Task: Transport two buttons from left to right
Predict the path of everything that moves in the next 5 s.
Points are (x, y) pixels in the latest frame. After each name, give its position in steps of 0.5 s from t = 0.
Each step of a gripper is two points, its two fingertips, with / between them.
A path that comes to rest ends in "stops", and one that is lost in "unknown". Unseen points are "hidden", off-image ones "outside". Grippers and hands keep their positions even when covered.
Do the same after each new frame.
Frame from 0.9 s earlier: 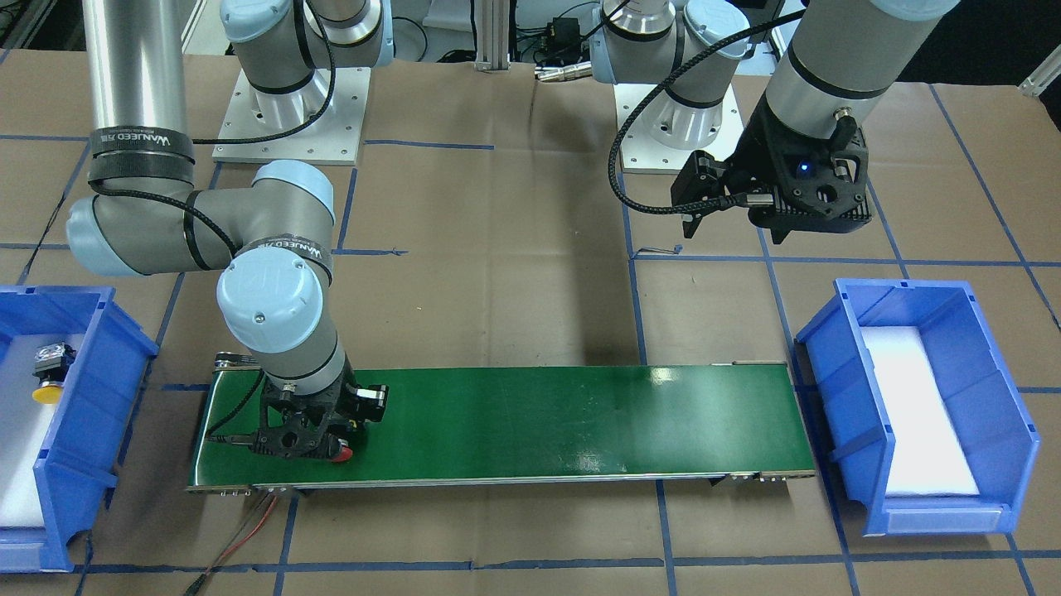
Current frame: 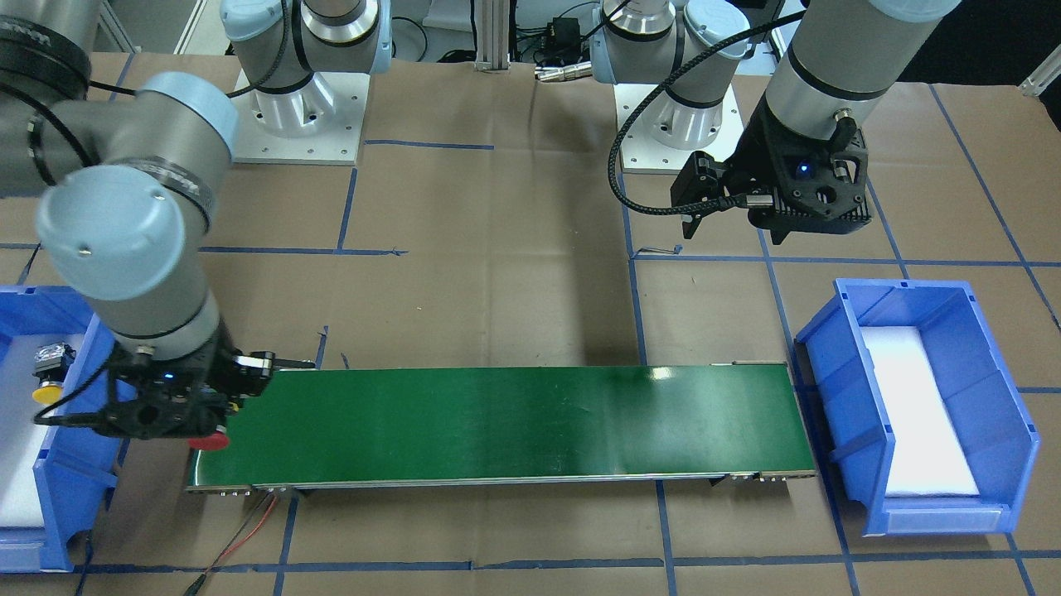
red push button: (211, 425) hidden hidden hidden hidden (23, 462) stops
robot's right gripper: (241, 400)/(204, 399) (49, 364)/(7, 366) outside (3, 422)/outside (35, 439)/(2, 442) (44, 446)/(11, 449) (47, 445)/(6, 449) (43, 439)/outside (4, 396)/outside (32, 313)/outside (220, 229)/(127, 221)

